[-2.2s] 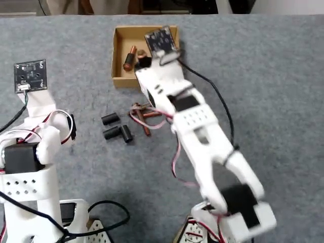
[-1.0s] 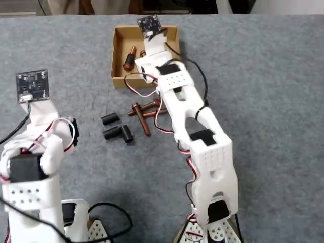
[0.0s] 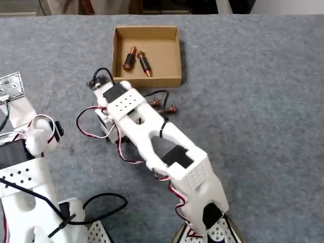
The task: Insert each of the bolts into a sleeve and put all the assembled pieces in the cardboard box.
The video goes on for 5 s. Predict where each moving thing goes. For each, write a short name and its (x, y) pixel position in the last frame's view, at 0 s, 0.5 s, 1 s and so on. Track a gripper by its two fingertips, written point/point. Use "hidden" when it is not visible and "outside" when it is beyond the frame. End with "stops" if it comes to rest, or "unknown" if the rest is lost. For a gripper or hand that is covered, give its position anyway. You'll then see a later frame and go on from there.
black sleeve: (112, 133) (112, 134) (112, 134) (110, 134) (107, 135) stops
copper bolt: (141, 119) (141, 119) (141, 119) (141, 119) (141, 119) (141, 119) (141, 119) (141, 119) (139, 120) (135, 119) (132, 115)
left gripper: (48, 137)/(61, 130) (48, 137)/(61, 130) (48, 137)/(61, 130) (57, 131)/(72, 126) (73, 120)/(90, 119) (89, 112)/(107, 113) (107, 111)/(124, 113) (125, 111)/(141, 112) (130, 114)/(142, 116) (129, 114)/(139, 114) (128, 110)/(136, 110)
right gripper: (117, 134)/(131, 128) (121, 136)/(131, 132) (121, 134)/(130, 130) (131, 122)/(141, 118) (149, 104)/(158, 101) (167, 90)/(177, 88) (189, 94)/(199, 93) (211, 98)/(221, 98) (215, 99)/(225, 99) stops

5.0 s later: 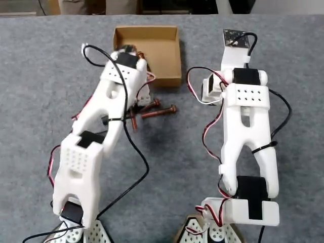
black sleeve: hidden hidden (153, 120) (151, 116) (148, 112) (147, 110) hidden hidden hidden hidden hidden
copper bolt: (132, 115) (120, 86) (92, 60) (109, 71) (126, 83) (138, 90) (142, 92) (146, 94) (148, 97) (147, 96) (145, 96)
left gripper: (128, 110)/(136, 110) (116, 83)/(127, 83) (85, 62)/(101, 64) (102, 73)/(118, 75) (119, 83)/(135, 85) (131, 90)/(147, 92) (135, 91)/(150, 93) (140, 92)/(153, 95) (142, 94)/(154, 97) (141, 93)/(153, 96) (139, 93)/(151, 96)
right gripper: (215, 100)/(225, 100) (188, 115)/(199, 113) (148, 124)/(159, 118) (145, 119)/(156, 114) (143, 115)/(153, 110) (142, 113)/(152, 107) (143, 112)/(153, 106) (144, 112)/(154, 106) (144, 112)/(155, 107) (143, 112)/(154, 107) (142, 113)/(152, 108)

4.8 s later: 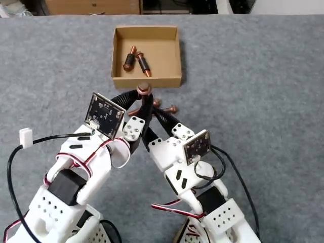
copper bolt with black sleeve: (144, 64) (144, 64) (144, 64) (144, 64) (144, 64) (144, 64) (144, 64) hidden (136, 66) hidden (134, 67)
black sleeve: hidden hidden hidden hidden (146, 113) (149, 99) (155, 61) (144, 42) hidden (171, 55) (171, 55)
copper bolt: (145, 96) (145, 96) (146, 103) (145, 108) (146, 111) (149, 97) (155, 60) (144, 42) hidden (170, 58) (170, 58)
left gripper: (139, 93)/(151, 96) (140, 94)/(151, 96) (140, 98)/(152, 102) (135, 104)/(151, 109) (128, 104)/(143, 109) (106, 101)/(118, 104) (76, 98)/(83, 100) (73, 104)/(81, 106) (76, 113)/(85, 115) (66, 134)/(88, 131) (43, 152)/(69, 142)
right gripper: (142, 113)/(152, 108) (142, 113)/(152, 108) (142, 113)/(152, 108) (141, 115)/(152, 111) (141, 116)/(152, 111) (143, 101)/(155, 96) (149, 63)/(161, 59) (138, 45)/(150, 42) (136, 44)/(150, 43) (136, 66)/(152, 62) (111, 104)/(125, 97)

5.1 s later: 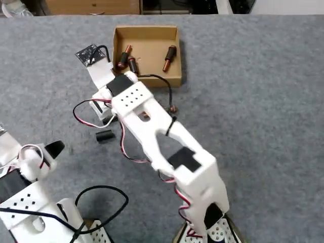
black sleeve: (110, 119) (110, 119) hidden hidden hidden (110, 119) (111, 119) (113, 120) (114, 117) hidden (150, 38)
left gripper: (38, 155)/(64, 144) (37, 155)/(62, 143) (37, 155)/(62, 144) (35, 151)/(59, 140) (33, 149)/(57, 137) (33, 149)/(57, 137) (33, 149)/(57, 137) (33, 149)/(57, 137) (33, 149)/(57, 137) (33, 149)/(57, 137) (55, 128)/(80, 122)
right gripper: (105, 112)/(118, 105) (105, 115)/(119, 109) (103, 114)/(118, 114) (105, 115)/(118, 118) (107, 115)/(117, 121) (108, 114)/(115, 123) (109, 115)/(115, 123) (111, 115)/(116, 124) (112, 113)/(117, 121) (108, 91)/(116, 96) (147, 45)/(157, 41)

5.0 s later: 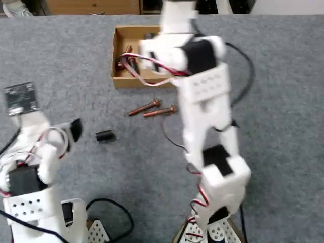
black sleeve: (150, 38) (190, 83) (217, 108) (224, 120) (223, 124) (223, 124) (223, 126) (216, 121) (205, 111) (174, 109) (152, 113)
copper bolt: (145, 108) (145, 108) (145, 108) (145, 108) (145, 108) (145, 108) (144, 107) hidden hidden hidden (124, 75)
left gripper: (55, 128)/(80, 122) (101, 104)/(127, 104) (124, 98)/(145, 104) (134, 98)/(151, 104) (142, 99)/(155, 110) (143, 100)/(154, 109) (145, 101)/(151, 108) (143, 95)/(149, 101) (139, 83)/(145, 89) (118, 72)/(129, 77) (111, 72)/(128, 76)
right gripper: (147, 45)/(157, 41) (186, 90)/(197, 87) (212, 118)/(224, 114) (218, 130)/(230, 127) (217, 133)/(229, 130) (217, 134)/(229, 130) (216, 135)/(229, 132) (210, 130)/(223, 126) (199, 120)/(212, 116) (168, 116)/(181, 110) (146, 120)/(158, 113)

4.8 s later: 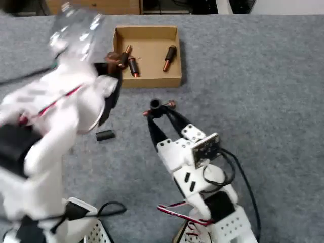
black sleeve: (156, 107) (145, 122) (139, 130) (185, 120) (223, 113) (228, 115) stops
copper bolt: (114, 67) (140, 87) (160, 110) (163, 117) (164, 118) (164, 118) (164, 118) (164, 118) (164, 118) (164, 118) (154, 127)
left gripper: (105, 66)/(120, 70) (121, 81)/(141, 86) (118, 89)/(138, 94) (113, 99)/(134, 103) (127, 106)/(149, 111) (152, 103)/(170, 110) (160, 99)/(173, 110) (160, 101)/(171, 111) (162, 102)/(171, 113) (164, 103)/(170, 112) (162, 86)/(168, 93)
right gripper: (150, 114)/(163, 107) (139, 129)/(151, 121) (134, 138)/(145, 132) (178, 126)/(191, 125) (214, 117)/(228, 120) (219, 118)/(232, 122) stops

